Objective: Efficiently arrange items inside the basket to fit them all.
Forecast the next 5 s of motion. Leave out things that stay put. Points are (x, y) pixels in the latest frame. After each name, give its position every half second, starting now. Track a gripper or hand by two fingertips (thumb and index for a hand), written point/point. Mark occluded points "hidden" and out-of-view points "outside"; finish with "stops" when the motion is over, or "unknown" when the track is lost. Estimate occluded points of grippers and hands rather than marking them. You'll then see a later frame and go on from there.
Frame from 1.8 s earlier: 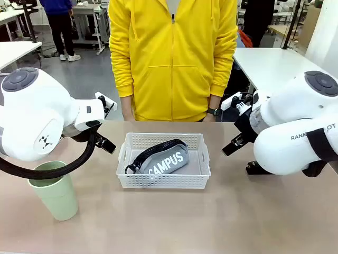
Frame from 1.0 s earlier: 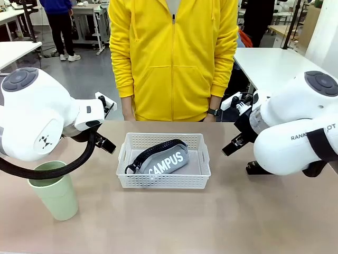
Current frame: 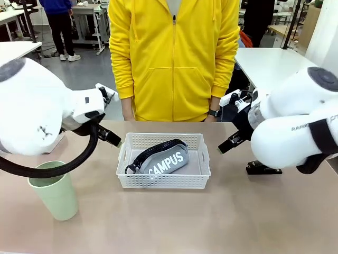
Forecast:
gray CAMPUS pencil case: (161, 158) (161, 158) (161, 158) (161, 158) (161, 158) (176, 157) (191, 156) stops
hand on the left: (136, 130)/(132, 138) (136, 130)/(132, 138) (135, 130)/(131, 138) (142, 127)/(134, 133) (153, 145)/(134, 154) (175, 152)/(161, 164) (194, 149)/(188, 162) (173, 129)/(166, 139) (139, 120)/(136, 127) (124, 127)/(121, 135) (122, 126)/(118, 135)
hand on the right: (203, 132)/(206, 140) (203, 132)/(206, 140) (204, 131)/(208, 139) (193, 122)/(196, 131) (178, 132)/(181, 142) (179, 134)/(185, 143) (186, 131)/(194, 138) (190, 120)/(196, 126) (192, 119)/(195, 126) (191, 127)/(194, 136) (191, 127)/(194, 136)
robot's left gripper: (119, 146)/(100, 135) (92, 126)/(77, 125) (26, 98)/(22, 116) outside outside outside outside (3, 108)/outside (14, 111)/outside (13, 111)/outside (38, 125)/(17, 128)
robot's right gripper: (237, 140)/(219, 151) (250, 129)/(234, 125) (317, 106)/(321, 81) outside outside stops

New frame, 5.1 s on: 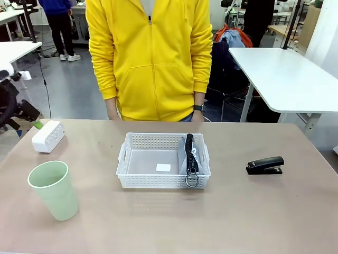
white power strip: (49, 137) (49, 137) (49, 137) (49, 137) (49, 137) (49, 137) (50, 135) (52, 132) (32, 112) (0, 112) (0, 112)
hand on the left: (122, 126)/(119, 135) (130, 126)/(127, 135) (138, 126)/(135, 135) stops
hand on the right: (191, 128)/(194, 136) (195, 129)/(198, 137) (202, 130)/(204, 138) stops
robot's left gripper: (40, 127)/(19, 128) (51, 127)/(32, 127) (52, 126)/(32, 126) (55, 131)/(35, 131) (60, 141)/(40, 141) (56, 146)/(42, 146) (56, 145)/(44, 144) (59, 141)/(48, 140) (34, 120)/(28, 123) outside outside

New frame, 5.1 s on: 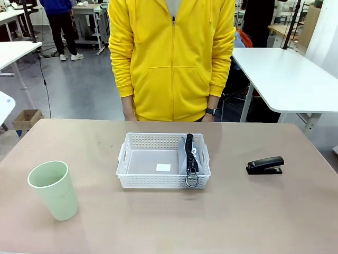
white power strip: (0, 112) (52, 98) (121, 126) (146, 146) (154, 153) (155, 159) (156, 159) (156, 159) (156, 159) (155, 161) (152, 169)
hand on the left: (137, 126)/(134, 134) (137, 126)/(134, 134) (137, 126)/(134, 134) outside outside outside outside outside (145, 117)/(141, 124) (148, 141)/(142, 155) (148, 136)/(146, 145)
hand on the right: (201, 130)/(204, 139) (201, 130)/(204, 139) (201, 130)/(204, 139) (201, 130)/(204, 139) (201, 130)/(204, 139) (201, 130)/(204, 139) (201, 130)/(204, 139) (199, 125)/(201, 134) (185, 109)/(184, 119) (169, 123)/(169, 142) (171, 124)/(166, 139)
robot's left gripper: outside (58, 114)/(56, 114) (122, 139)/(116, 137) (150, 160)/(143, 155) (155, 166)/(148, 160) (157, 172)/(147, 162) (156, 171)/(144, 159) (148, 144)/(135, 136) (78, 99)/(70, 105) outside outside

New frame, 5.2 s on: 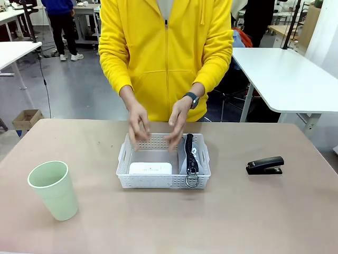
hand on the left: (148, 134)/(148, 141) (141, 108)/(138, 114) (128, 127)/(125, 136) (122, 127)/(119, 136) (127, 128)/(124, 137) (133, 129)/(129, 138) (135, 129)/(131, 138) stops
hand on the right: (172, 125)/(165, 138) (186, 108)/(188, 113) (191, 128)/(194, 137) (189, 127)/(192, 136) (193, 128)/(196, 137) (197, 129)/(200, 138) (200, 130)/(203, 139) stops
robot's right gripper: outside outside outside outside (282, 147)/(261, 144) (287, 153)/(261, 157) (294, 153)/(267, 155) (290, 155)/(266, 163) (268, 154)/(262, 170) (265, 142)/(265, 161) (265, 146)/(266, 166)

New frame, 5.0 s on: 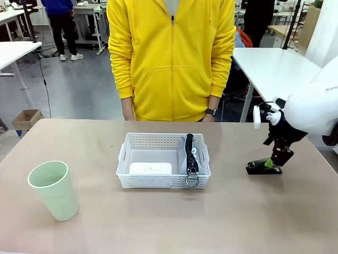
black stapler: (265, 166) (265, 166) (265, 166) (265, 166) (265, 166) (264, 166) (263, 166) (273, 159) (289, 146) (259, 144) (229, 142)
robot's right gripper: (265, 146)/(266, 166) (269, 157)/(276, 176) (264, 160)/(273, 177) (263, 163)/(273, 180) (263, 164)/(270, 177) (263, 165)/(267, 174) (263, 166)/(267, 173) (273, 166)/(274, 171) (284, 152)/(281, 153) (282, 156)/(280, 158) (270, 143)/(267, 147)

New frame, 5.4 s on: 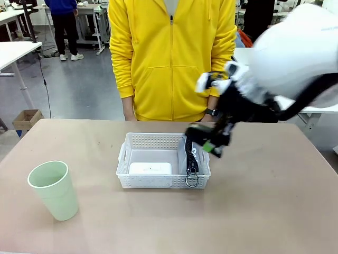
black stapler: (205, 140) (188, 142) (170, 145) (160, 145) (160, 145) (159, 156) (159, 159) stops
hand on the left: (137, 127)/(133, 135) (137, 127)/(133, 135) (137, 126)/(133, 135) (137, 126)/(132, 134) (136, 126)/(132, 134) (136, 126)/(132, 134) (136, 126)/(132, 134) (138, 124)/(134, 132) (142, 119)/(140, 128) (146, 114)/(145, 123) (149, 109)/(150, 118)
hand on the right: (200, 130)/(203, 139) outside outside outside outside outside outside outside outside outside (165, 105)/(161, 114)
robot's right gripper: (210, 143)/(208, 150) (162, 152)/(159, 159) (164, 146)/(162, 153) (164, 146)/(161, 154) (163, 147)/(160, 153) (161, 159)/(159, 164) (165, 152)/(160, 165) (165, 150)/(160, 163) (174, 132)/(166, 144) (182, 120)/(174, 129) (182, 120)/(174, 129)

